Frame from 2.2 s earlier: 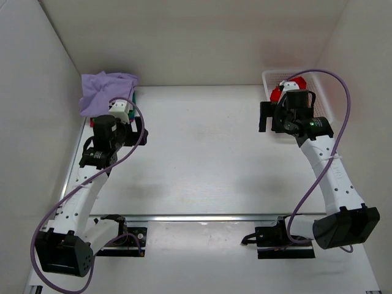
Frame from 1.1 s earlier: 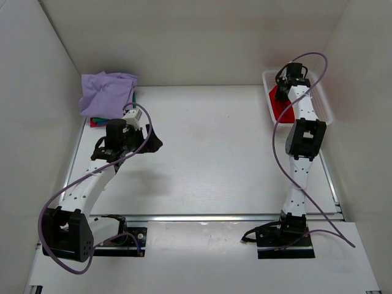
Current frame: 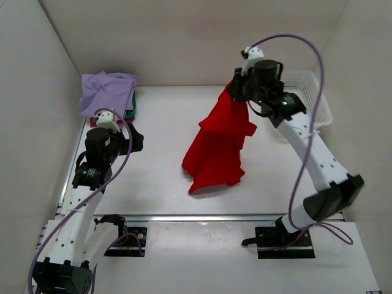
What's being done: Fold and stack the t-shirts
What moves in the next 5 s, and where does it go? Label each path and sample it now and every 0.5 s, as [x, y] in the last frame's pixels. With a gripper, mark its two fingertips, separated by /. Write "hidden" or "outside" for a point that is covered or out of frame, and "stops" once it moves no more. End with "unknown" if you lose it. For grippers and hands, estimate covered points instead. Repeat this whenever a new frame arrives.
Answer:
red t-shirt: [219, 144] [213, 154] [213, 154] [213, 154] [210, 152] [203, 146] [190, 132] [174, 132] [163, 149] [171, 149] [176, 149]
robot's left gripper: [120, 139]/[141, 136] [157, 169]/[175, 173] [188, 192]/[204, 195] [204, 194]/[205, 194] [191, 187]/[191, 187] [125, 119]/[125, 119] [82, 83]/[82, 83] [42, 61]/[42, 61] [108, 51]/[120, 49] [128, 90]/[149, 90] [161, 198]/[179, 204]
robot's right gripper: [227, 89]/[228, 89] [227, 115]/[242, 113] [243, 134]/[257, 134] [246, 135]/[260, 137] [239, 136]/[246, 137] [266, 108]/[266, 108] [304, 93]/[304, 93] [317, 82]/[317, 82] [248, 112]/[248, 112] [245, 132]/[245, 132] [253, 161]/[253, 161]

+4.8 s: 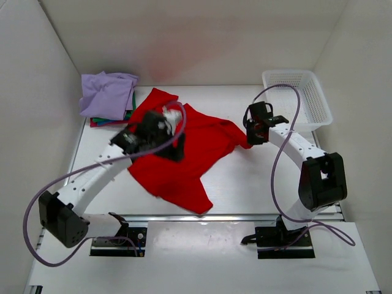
red t-shirt: [176, 149] [176, 149] [176, 148] [176, 140] [176, 136] [175, 137] [175, 138] [180, 132] [185, 130] [187, 97] [193, 44]
robot's left gripper: [165, 150]/[183, 157] [170, 200]/[188, 204] [177, 205]/[182, 206] [152, 158]/[152, 158] [163, 168]/[177, 170] [162, 185]/[179, 186] [172, 176]/[172, 176] [132, 146]/[132, 146] [115, 112]/[115, 112] [134, 69]/[134, 69] [89, 15]/[89, 15]
robot's right gripper: [249, 144]/[249, 144] [255, 163]/[255, 163] [255, 160]/[255, 160] [255, 160]/[255, 160] [254, 160]/[254, 160] [251, 162]/[251, 162] [253, 161]/[253, 161] [266, 151]/[266, 151] [266, 115]/[266, 115] [259, 69]/[259, 69] [311, 13]/[311, 13]

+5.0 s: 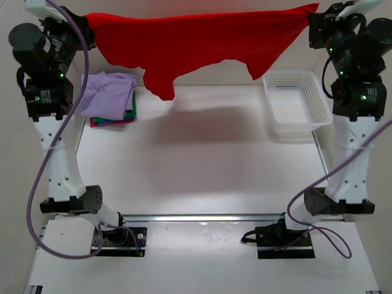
red t-shirt: [193, 44] [189, 81] [189, 98] [192, 69] [193, 85] [193, 138] [194, 168] stops
robot's left gripper: [89, 15]/[89, 15] [88, 19]/[88, 19] [121, 41]/[121, 41] [111, 27]/[111, 27] [145, 141]/[145, 141] [137, 182]/[154, 177] [145, 182]/[155, 179] [150, 200]/[160, 195] [148, 194]/[157, 189] [152, 191]/[155, 190] [154, 167]/[154, 167]
robot's right gripper: [311, 13]/[311, 13] [306, 29]/[306, 29] [270, 42]/[270, 42] [290, 28]/[290, 28] [256, 118]/[256, 118] [257, 176]/[265, 178] [257, 168]/[268, 170] [254, 168]/[264, 170] stops

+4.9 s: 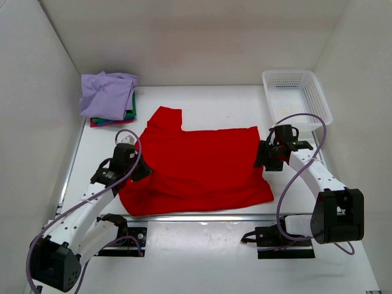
robot's left gripper: [152, 170]/[152, 170] [172, 177]/[173, 177] [172, 167]/[181, 165] [156, 183]/[163, 180] [152, 186]/[162, 183] [162, 175]/[162, 174] [185, 155]/[194, 153] [171, 165]/[182, 163] [178, 165]/[185, 164] [182, 166]/[184, 166] [178, 163]/[178, 163]
robot's right gripper: [255, 167]/[264, 168] [254, 166]/[263, 168] [253, 167]/[262, 169] [252, 168]/[261, 170] [252, 168]/[261, 170] [252, 168]/[261, 170] [252, 168]/[261, 170] [251, 169]/[260, 171] [252, 170]/[260, 172] [253, 171]/[262, 173] [259, 173]/[269, 175]

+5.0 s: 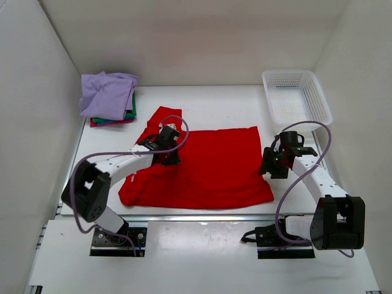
robot's left gripper: [177, 162]/[177, 162] [172, 155]/[172, 155] [161, 148]/[161, 148] [163, 159]/[163, 159] [167, 167]/[170, 167] [171, 168]/[181, 168] [177, 160]/[188, 160] [179, 163]/[185, 163] [181, 164]/[181, 164] [172, 155]/[172, 155] [144, 150]/[144, 150]
robot's right gripper: [260, 174]/[269, 176] [262, 181]/[272, 184] [263, 186]/[270, 189] [263, 185]/[270, 187] [261, 183]/[265, 185] [263, 184]/[263, 184] [263, 183]/[263, 183] [263, 183]/[263, 183] [263, 184]/[263, 184] [264, 182]/[264, 182] [266, 182]/[266, 182]

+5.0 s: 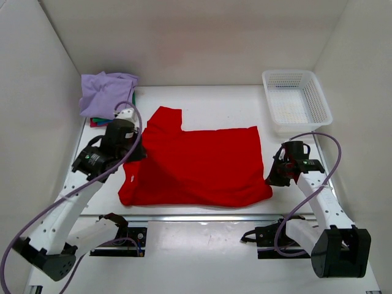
red t-shirt: [194, 164] [193, 162] [192, 160] [191, 158] [197, 119] [195, 71] [183, 83] [181, 103] [182, 89] [183, 78] [192, 128]
robot's left gripper: [144, 150]/[144, 150] [132, 145]/[132, 145] [131, 140]/[131, 140] [131, 140]/[131, 140] [145, 69]/[145, 69] [90, 5]/[90, 5] [68, 14]/[68, 14] [108, 19]/[108, 19] [113, 23]/[113, 23] [109, 60]/[109, 60] [143, 168]/[143, 168]
robot's right gripper: [266, 182]/[266, 182] [266, 181]/[266, 181] [270, 166]/[270, 166] [266, 163]/[266, 163] [261, 72]/[261, 72] [289, 29]/[289, 29] [284, 49]/[284, 49] [270, 51]/[270, 51] [268, 37]/[268, 37] [263, 82]/[263, 82] [255, 155]/[255, 155]

